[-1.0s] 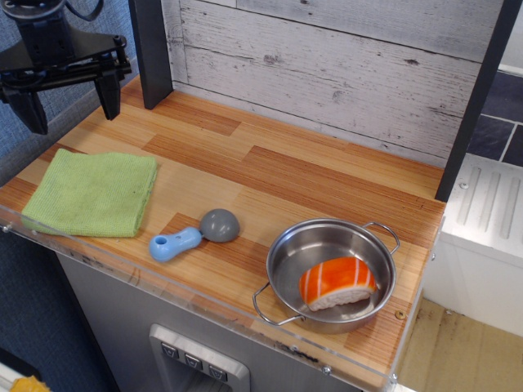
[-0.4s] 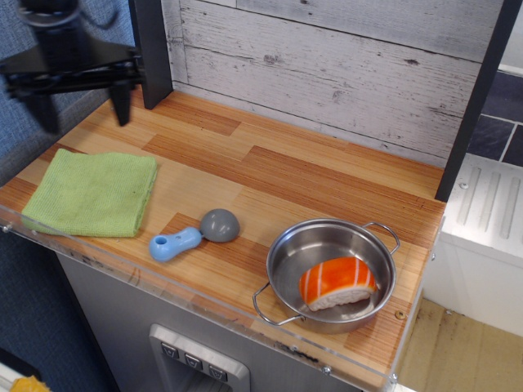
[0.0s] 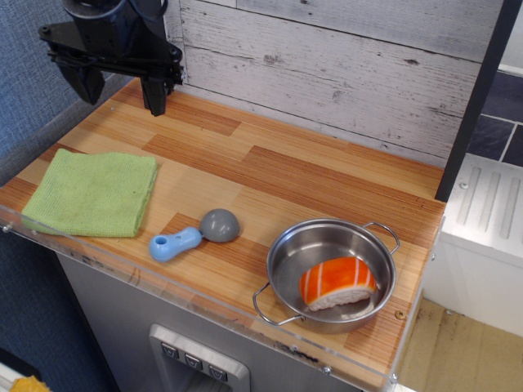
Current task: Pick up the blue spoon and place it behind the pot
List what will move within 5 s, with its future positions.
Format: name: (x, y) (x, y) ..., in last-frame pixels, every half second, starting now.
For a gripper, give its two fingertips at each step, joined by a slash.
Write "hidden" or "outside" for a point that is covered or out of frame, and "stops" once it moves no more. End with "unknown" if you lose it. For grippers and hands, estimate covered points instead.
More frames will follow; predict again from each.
blue spoon with gray scoop: (195, 234) (195, 234) (195, 234) (195, 234) (195, 232) (195, 229) (228, 202) (270, 169) (311, 136) (338, 154) (365, 173)
black robot gripper: (92, 103)/(158, 114) (128, 147)/(180, 177) (168, 198)/(203, 240) (162, 216)/(191, 259) (161, 228)/(183, 259) (159, 239)/(176, 260) (192, 216)/(208, 234) (234, 183)/(250, 201) (275, 150)/(292, 169) (302, 166)/(318, 185) (328, 182)/(344, 202)

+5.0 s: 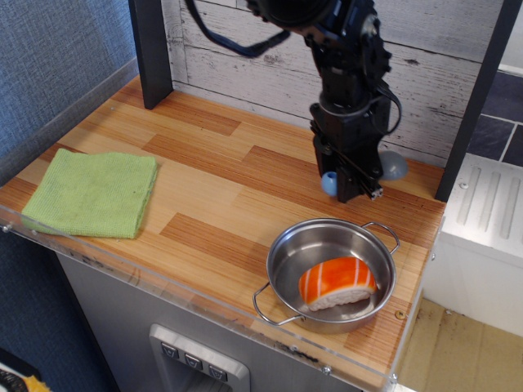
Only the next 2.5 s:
blue spoon with gray scoop: (365, 173) (367, 180) (368, 185) stops
black robot gripper: (328, 182)/(344, 202) (331, 188)/(346, 207) (330, 191)/(350, 215) (325, 190)/(357, 224) (322, 145)/(359, 181) (314, 92)/(354, 130)

